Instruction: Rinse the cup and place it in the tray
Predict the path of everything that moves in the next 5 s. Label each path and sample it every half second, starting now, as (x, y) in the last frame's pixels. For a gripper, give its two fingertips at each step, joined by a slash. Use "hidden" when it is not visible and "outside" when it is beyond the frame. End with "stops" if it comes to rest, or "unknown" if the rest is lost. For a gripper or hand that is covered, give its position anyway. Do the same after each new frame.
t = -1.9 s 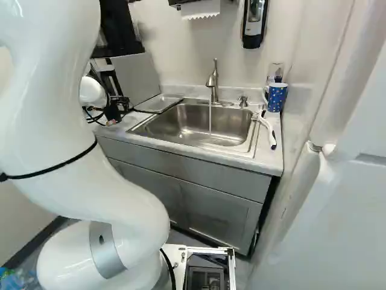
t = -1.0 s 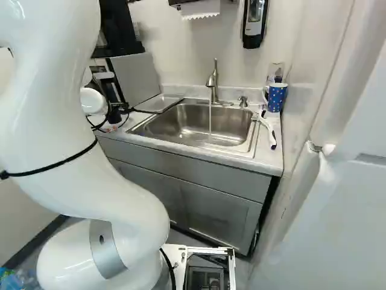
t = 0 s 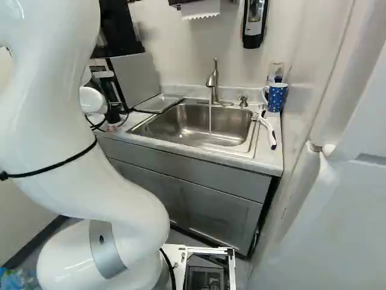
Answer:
dark cup: (112, 112) (112, 106) (116, 102) (120, 102) (125, 101) (131, 100) (139, 98) (148, 95) (156, 95) (164, 94) (173, 94)
robot gripper: (105, 112)/(119, 109) (106, 105)/(120, 102) (109, 101)/(124, 98) (114, 101)/(128, 98) (118, 100)/(133, 98) (124, 99)/(139, 96) (132, 96)/(147, 94) (141, 94)/(156, 92) (149, 94)/(163, 92) (157, 93)/(171, 92) (165, 92)/(180, 91)

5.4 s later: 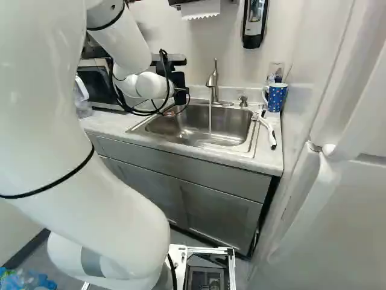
dark cup: (179, 93) (181, 99) (185, 105) (191, 109) (198, 112) (203, 117) (206, 118) (206, 118) (207, 118) stops
robot gripper: (172, 91)/(186, 91) (174, 97)/(189, 97) (177, 104)/(192, 103) (184, 107)/(198, 107) (191, 109)/(206, 111) (196, 114)/(211, 116) (198, 116)/(213, 118) (198, 116)/(213, 118) (200, 115)/(215, 117) stops

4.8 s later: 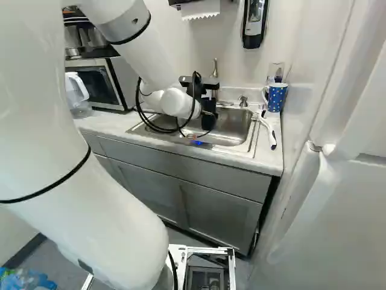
dark cup: (208, 117) (210, 117) (210, 117) (210, 117) (210, 117) (210, 117) (210, 117) (210, 117) (207, 117) (203, 117) (194, 116)
robot gripper: (201, 115)/(216, 116) (202, 114)/(217, 115) (203, 114)/(218, 115) (203, 114)/(218, 115) (203, 114)/(218, 115) (203, 114)/(218, 115) (203, 114)/(218, 115) (203, 114)/(218, 115) (200, 114)/(215, 115) (195, 114)/(210, 115) (186, 113)/(201, 114)

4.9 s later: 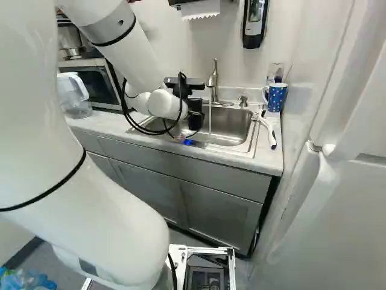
dark cup: (195, 117) (189, 111) (183, 106) (181, 101) (180, 97) (179, 92) (178, 86) (178, 86) (178, 86) (178, 85) (179, 83)
robot gripper: (188, 114)/(203, 115) (182, 109)/(197, 109) (176, 103)/(191, 103) (173, 98)/(188, 98) (172, 95)/(187, 95) (171, 90)/(186, 89) (171, 84)/(186, 83) (171, 83)/(186, 85) (172, 81)/(186, 87) (174, 79)/(185, 88) (176, 76)/(184, 88)

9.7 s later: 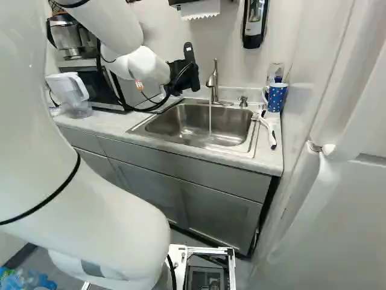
dark cup: (179, 82) (179, 83) (178, 85) (178, 86) (178, 86) (178, 86) (177, 86) (170, 85) (162, 85) (156, 84) (155, 87)
robot gripper: (179, 74)/(183, 88) (177, 76)/(184, 88) (174, 78)/(185, 88) (173, 80)/(185, 87) (172, 82)/(186, 86) (171, 83)/(186, 84) (169, 83)/(184, 83) (163, 83)/(178, 82) (155, 83)/(170, 81) (148, 82)/(163, 80) (147, 85)/(162, 83)

